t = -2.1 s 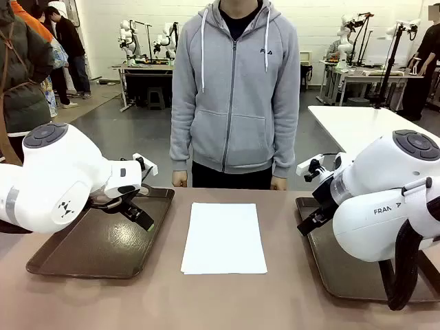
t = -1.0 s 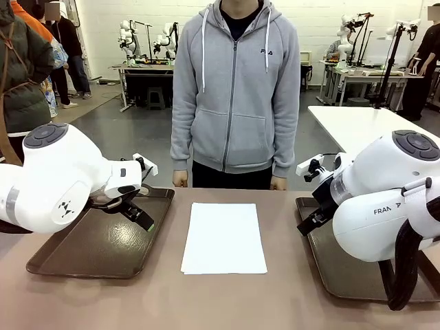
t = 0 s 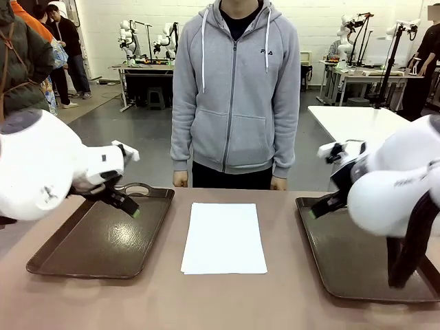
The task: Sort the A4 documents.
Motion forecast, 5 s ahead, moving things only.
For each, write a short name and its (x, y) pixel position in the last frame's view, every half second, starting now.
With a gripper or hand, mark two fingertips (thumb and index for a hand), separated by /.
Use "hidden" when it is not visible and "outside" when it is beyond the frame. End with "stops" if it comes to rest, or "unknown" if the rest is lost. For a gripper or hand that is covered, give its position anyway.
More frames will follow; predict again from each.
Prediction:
hand on the left: (186, 186)/(180, 188) (186, 186)/(180, 188) (186, 186)/(180, 188) (186, 186)/(180, 188) (186, 186)/(180, 188) (186, 186)/(180, 188) (185, 186)/(179, 188) (184, 188)/(179, 189) (192, 185)/(186, 190) (208, 205)/(190, 210) (203, 207)/(189, 208)
hand on the right: (272, 189)/(278, 191) (272, 189)/(278, 191) (272, 189)/(278, 191) (272, 189)/(278, 191) (272, 189)/(278, 191) (272, 189)/(278, 191) (272, 189)/(278, 191) (272, 190)/(278, 192) (268, 190)/(273, 194) (258, 206)/(262, 212) (254, 204)/(259, 211)
robot's left gripper: (137, 215)/(114, 202) (86, 177)/(65, 172) (41, 163)/(21, 160) (47, 167)/(31, 164) stops
robot's right gripper: (337, 205)/(312, 216) (391, 166)/(365, 170) (418, 144)/(397, 145) (411, 151)/(393, 152) stops

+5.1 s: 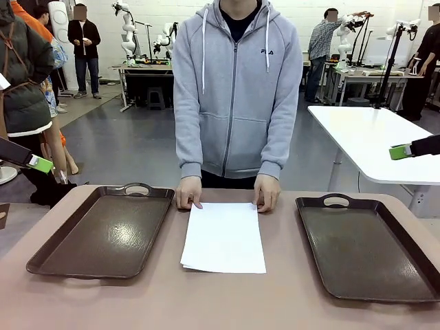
white A4 sheet: (223, 236) (230, 198) (235, 166) (236, 164) (237, 161) (233, 160) (230, 158) (234, 157) (238, 155) (243, 153) (241, 157)
hand on the left: (201, 208)/(189, 208) (200, 179)/(192, 181) (199, 155)/(195, 159) (204, 153)/(199, 157) (209, 151)/(203, 154) (206, 151)/(200, 154) (203, 150)/(197, 154) (183, 157)/(172, 165) (163, 165)/(147, 175) (143, 172)/(122, 186) (141, 173)/(120, 186)
hand on the right: (254, 204)/(258, 210) (263, 175)/(268, 191) (270, 153)/(275, 173) (268, 156)/(275, 168) (267, 158)/(276, 162) (261, 158)/(271, 162) (255, 159)/(265, 162) (259, 157)/(269, 161) (264, 156)/(273, 160) stops

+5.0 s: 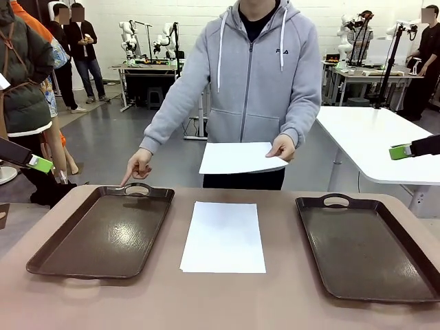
robot's left gripper: (48, 168)/(33, 164) (48, 168)/(33, 164) (85, 164)/(69, 165) (146, 145)/(131, 158) (179, 141)/(168, 159) (198, 152)/(189, 172) (202, 147)/(195, 170) (208, 139)/(204, 164) (210, 137)/(208, 164) (214, 142)/(212, 168) (218, 149)/(217, 164)

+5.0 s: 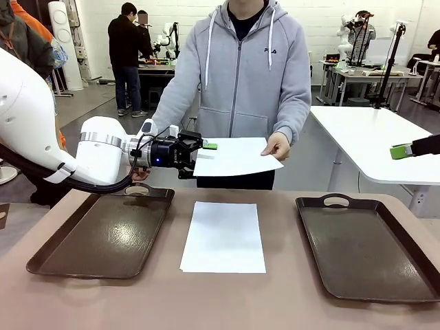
white A4 sheet: (235, 157) (235, 155) (234, 158) (231, 159) (227, 161) (223, 163) (213, 163) (185, 171) (139, 190) (124, 200) (118, 209)
hand on the left: (140, 176)/(123, 191) (140, 176)/(123, 190) (140, 176)/(123, 190) (141, 175)/(124, 189) (143, 173)/(126, 187) (145, 172)/(128, 185) (148, 171)/(130, 184) (150, 169)/(132, 183) (152, 166)/(134, 180) stops
hand on the right: (261, 155)/(272, 157) (261, 153)/(272, 156) (260, 152)/(271, 156) (261, 156)/(271, 161) (263, 168)/(271, 172) (265, 180)/(272, 183) (268, 188)/(274, 190) stops
robot's left gripper: (218, 149)/(217, 164) (217, 154)/(217, 159) (216, 154)/(216, 154) (215, 153)/(215, 153) (215, 153)/(215, 153) (215, 153)/(215, 153) (214, 154)/(214, 154) (179, 156)/(179, 156) (130, 175)/(130, 176) (116, 189)/(116, 189) (110, 193)/(110, 193)

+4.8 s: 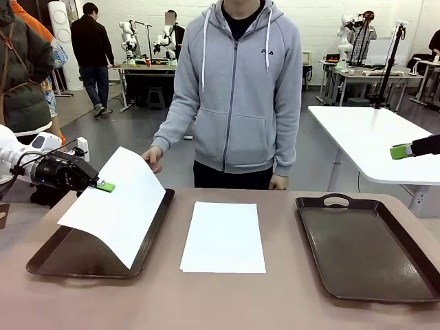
white A4 sheet: (120, 205) (116, 215) (116, 221) (117, 224) (116, 227) (115, 229) stops
hand on the left: (153, 164)/(135, 177) (152, 165)/(134, 177) (152, 166)/(132, 180) (152, 166)/(131, 182) (153, 166)/(131, 182) (153, 165)/(131, 182) (168, 165)/(152, 177) (191, 169)/(185, 174) (192, 177)/(187, 180) (191, 181)/(187, 184) (190, 179)/(186, 184)
robot's left gripper: (113, 190)/(113, 190) (107, 201)/(107, 201) (107, 208)/(107, 209) (102, 217)/(102, 217) (105, 220)/(104, 221) (103, 216)/(94, 225) (97, 207)/(82, 221) (94, 201)/(76, 216) stops

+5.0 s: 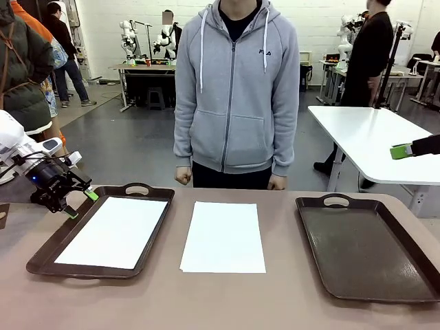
white A4 sheet: (224, 237) (224, 237) (224, 237) (224, 237) (224, 237) (224, 237) (224, 237) (224, 236) (224, 235) (225, 233) (223, 216)
hand on the left: (190, 179)/(186, 184) (190, 179)/(186, 184) (190, 173)/(185, 177) (191, 171)/(186, 176) (192, 170)/(187, 174) (197, 181)/(189, 185) (203, 195)/(190, 198) (205, 204)/(192, 205) (201, 202)/(194, 201) (200, 193)/(195, 195) (196, 177)/(192, 180)
hand on the right: (269, 188)/(274, 190) (267, 188)/(272, 190) (256, 188)/(263, 191) (250, 179)/(257, 182) (245, 170)/(251, 174) (245, 179)/(253, 184) (247, 194)/(257, 200) (249, 203)/(258, 207) (250, 204)/(256, 204) (251, 199)/(255, 199) (254, 184)/(258, 187)
robot's left gripper: (95, 201)/(76, 217) (94, 181)/(75, 190) (81, 159)/(69, 161) (64, 141)/(55, 138) (66, 146)/(56, 142) stops

